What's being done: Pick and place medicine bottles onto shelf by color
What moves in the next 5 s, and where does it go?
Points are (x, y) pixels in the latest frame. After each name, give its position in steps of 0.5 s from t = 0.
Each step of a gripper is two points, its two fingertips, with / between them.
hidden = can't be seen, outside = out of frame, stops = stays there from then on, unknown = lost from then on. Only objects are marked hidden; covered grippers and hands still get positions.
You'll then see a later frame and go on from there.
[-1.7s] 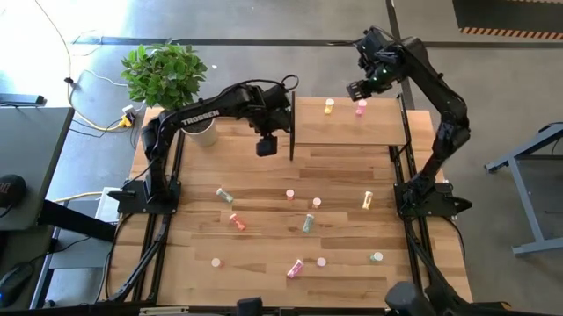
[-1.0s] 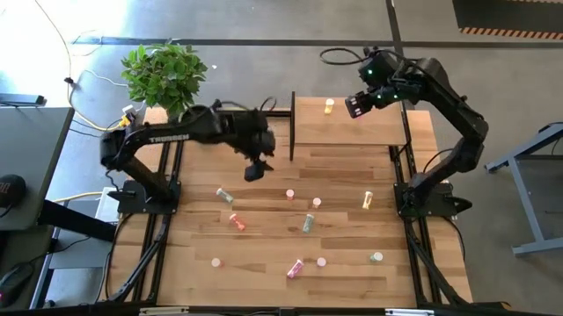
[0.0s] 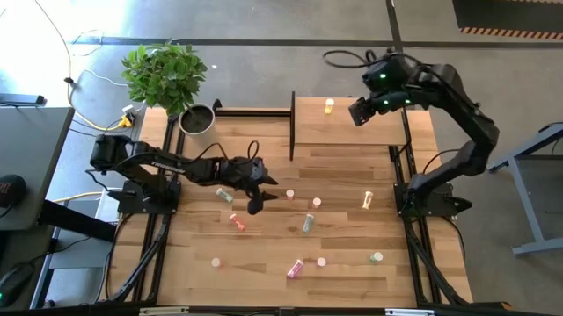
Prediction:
orange bottle with white cap: (290, 195) (290, 195) (290, 195) (290, 195) (290, 195) (290, 195) (290, 195) (291, 197) (288, 178) (281, 161) (281, 155)
robot's left gripper: (278, 185)/(278, 198) (279, 190)/(280, 202) (283, 194)/(286, 206) (286, 193)/(288, 205) (290, 193)/(293, 203) (291, 194)/(292, 201) (292, 195)/(293, 199) (292, 199)/(293, 203) (289, 179)/(290, 183) (283, 160)/(284, 165) (284, 153)/(284, 158)
robot's right gripper: (354, 110)/(362, 106) (353, 100)/(359, 95) (354, 103)/(360, 97) (354, 103)/(360, 98) (355, 104)/(361, 99) (355, 104)/(361, 99) (355, 104)/(361, 99) (354, 107)/(360, 102) (348, 110)/(354, 104) (328, 107)/(331, 98) (309, 126)/(313, 113)

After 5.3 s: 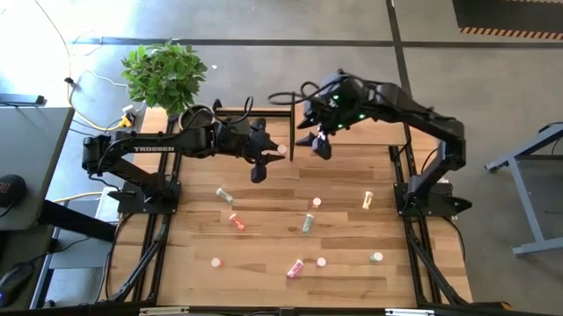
orange bottle with white cap: (281, 151) (282, 153) (283, 151) (285, 149) (286, 147) (287, 146) (299, 131) (323, 108) (327, 104) (317, 104) (309, 105)
robot's left gripper: (285, 151)/(285, 156) (284, 153)/(284, 158) (288, 150)/(288, 156) (290, 148)/(290, 153) (290, 148)/(290, 153) (290, 145)/(290, 156) (285, 135)/(286, 151) (282, 129)/(285, 144) (279, 123)/(283, 138) (276, 116)/(281, 130) (272, 110)/(278, 124)
robot's right gripper: (298, 144)/(299, 130) (285, 155)/(285, 142) (283, 155)/(284, 142) (284, 155)/(284, 143) (284, 152)/(284, 146) (285, 152)/(285, 146) (295, 133)/(297, 126) (325, 105)/(328, 98) (322, 103)/(325, 98) (308, 101)/(311, 96) (305, 106)/(308, 102)

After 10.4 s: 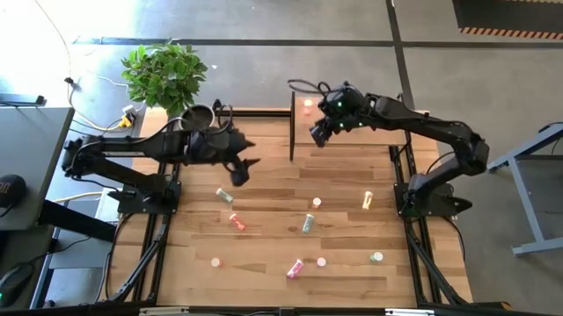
robot's left gripper: (256, 147)/(260, 161) (246, 179)/(250, 193) (234, 184)/(243, 192) (231, 187)/(243, 192) (233, 195)/(245, 200) (226, 200)/(239, 205) (245, 207)/(257, 209) (279, 198)/(289, 202) (258, 176)/(269, 185) (242, 150)/(252, 161) (240, 144)/(249, 155)
robot's right gripper: (311, 131)/(316, 126) (312, 167)/(318, 162) (325, 182)/(330, 176) (337, 184)/(341, 177) (338, 193)/(343, 187) (337, 197)/(344, 192) (338, 198)/(343, 191) (338, 197)/(343, 190) (332, 201)/(340, 197) (326, 204)/(334, 201) (319, 216)/(328, 215)

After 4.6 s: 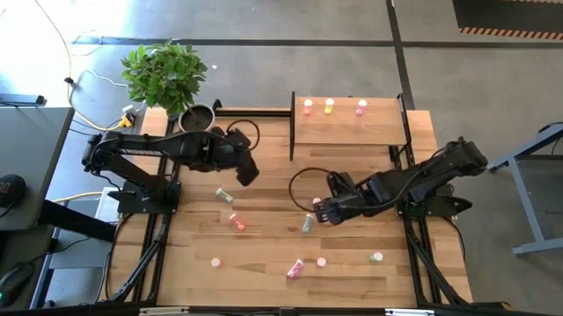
robot's right gripper: (324, 207)/(333, 205) (317, 218)/(326, 218) (306, 226)/(315, 227) (304, 223)/(313, 224) (318, 237)/(327, 236) (343, 240)/(351, 237) (367, 244)/(376, 241) (380, 252)/(387, 248) (380, 253)/(386, 247) (377, 256)/(384, 246) (377, 259)/(383, 249)

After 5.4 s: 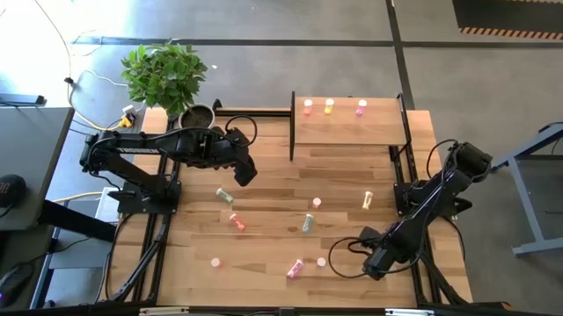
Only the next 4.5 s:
green bottle with white cap: hidden hidden (360, 257) (338, 233) (322, 179) (337, 124) hidden hidden hidden (387, 109)
robot's left gripper: (241, 149)/(250, 160) (241, 149)/(250, 160) (241, 148)/(250, 159) (239, 140)/(247, 152) (239, 132)/(246, 145) (241, 125)/(248, 137) (238, 119)/(245, 131) stops
robot's right gripper: (375, 261)/(381, 251) (376, 259)/(380, 254) (367, 265)/(371, 260) (340, 234)/(344, 232) (325, 181)/(328, 180) (338, 128)/(342, 127) (377, 91)/(383, 91) (385, 97)/(392, 96) (381, 99)/(388, 99) (386, 112)/(392, 113)

